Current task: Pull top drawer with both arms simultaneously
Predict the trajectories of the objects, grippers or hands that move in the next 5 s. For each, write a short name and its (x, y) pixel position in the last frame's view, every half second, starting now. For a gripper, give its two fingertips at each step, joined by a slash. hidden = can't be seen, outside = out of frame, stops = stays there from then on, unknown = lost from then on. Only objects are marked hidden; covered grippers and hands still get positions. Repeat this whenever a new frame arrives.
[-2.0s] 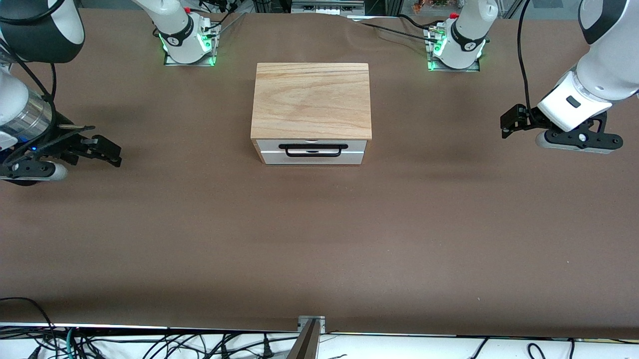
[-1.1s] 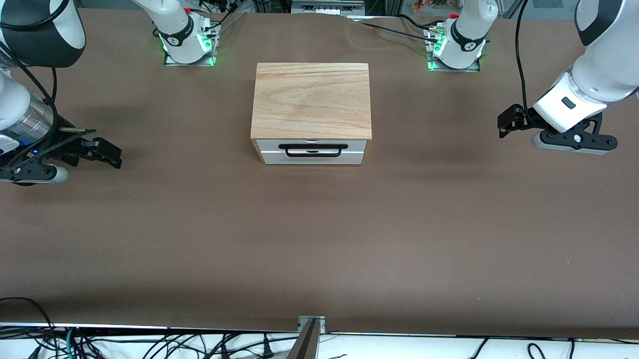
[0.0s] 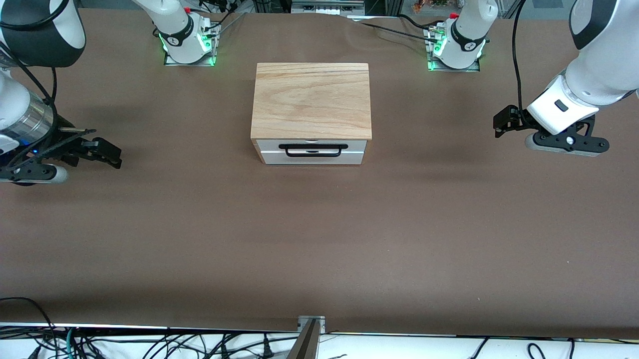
robot's left gripper: (498, 134)/(536, 138) (497, 132)/(536, 137) (496, 130)/(535, 135) (478, 129)/(513, 135) (428, 147)/(454, 155) (373, 162)/(385, 169) (342, 158)/(345, 169) (336, 146)/(335, 155) (332, 147)/(332, 150) stops
robot's right gripper: (79, 164)/(118, 165) (79, 164)/(118, 165) (79, 164)/(118, 165) (83, 166)/(121, 167) (135, 178)/(167, 178) (205, 188)/(223, 186) (246, 190)/(253, 184) (276, 175)/(278, 166) (288, 164)/(285, 153) (293, 159)/(289, 146) (296, 154)/(295, 149)

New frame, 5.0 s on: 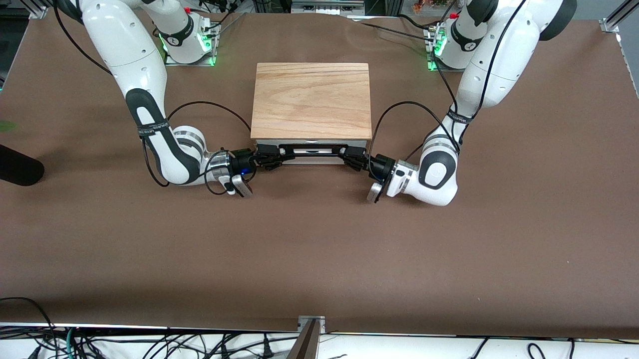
white-fronted wooden drawer with black handle: (312, 115) (312, 115) (311, 121) (310, 128) (310, 137) (312, 151) stops
robot's left gripper: (332, 148)/(332, 150) (332, 149)/(332, 151) (331, 163)/(331, 165) (330, 169)/(330, 170) (330, 174)/(330, 176) (333, 185)/(334, 187) (333, 186)/(334, 187) (341, 193)/(342, 198) (350, 198)/(354, 206) (380, 199)/(393, 215) (443, 180)/(469, 200)
robot's right gripper: (296, 154)/(295, 150) (295, 154)/(295, 152) (292, 172)/(292, 169) (290, 196)/(289, 194) (289, 199)/(289, 196) (293, 189)/(292, 185) (293, 187)/(293, 185) (294, 188)/(293, 187) (294, 197)/(293, 195) (283, 210)/(283, 205) (250, 218)/(259, 219)

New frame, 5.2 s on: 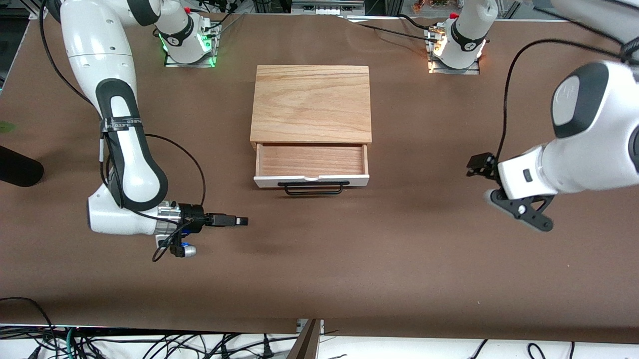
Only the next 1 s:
robot's left gripper: (470, 172)/(502, 191) (501, 157)/(539, 172) (522, 147)/(563, 154)
robot's right gripper: (236, 220)/(249, 221) (195, 220)/(217, 220) (133, 214)/(165, 210)

